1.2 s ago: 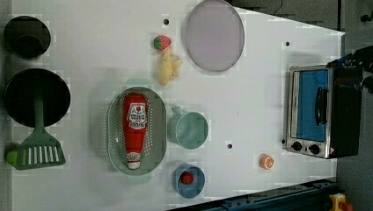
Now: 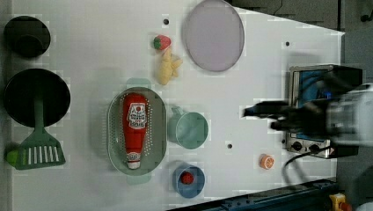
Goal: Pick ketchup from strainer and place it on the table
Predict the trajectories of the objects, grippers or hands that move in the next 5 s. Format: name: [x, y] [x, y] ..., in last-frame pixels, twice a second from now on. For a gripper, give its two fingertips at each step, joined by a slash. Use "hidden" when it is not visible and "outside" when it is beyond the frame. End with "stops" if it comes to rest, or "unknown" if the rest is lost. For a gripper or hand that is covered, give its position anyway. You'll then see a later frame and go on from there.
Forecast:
red ketchup bottle: [135, 127] [135, 127] [135, 127] [136, 127] [139, 125] [139, 127] [163, 132] [186, 136] [236, 106] [290, 83] [296, 89]
robot gripper: [271, 125]/[244, 112] [195, 145]/[178, 133] [148, 153]/[138, 146] [146, 144]/[133, 142] [146, 132]/[126, 132] [146, 131]/[129, 130] [170, 135]/[152, 134] [194, 138]/[175, 138] [241, 108]/[224, 107] [294, 80]/[279, 82] [301, 85]/[287, 87]

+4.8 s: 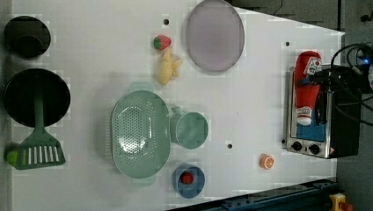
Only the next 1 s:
red ketchup bottle: [307, 85] [280, 95] [252, 105]
robot gripper: [312, 80]/[298, 83] [284, 92]/[271, 93] [256, 103]/[244, 104]

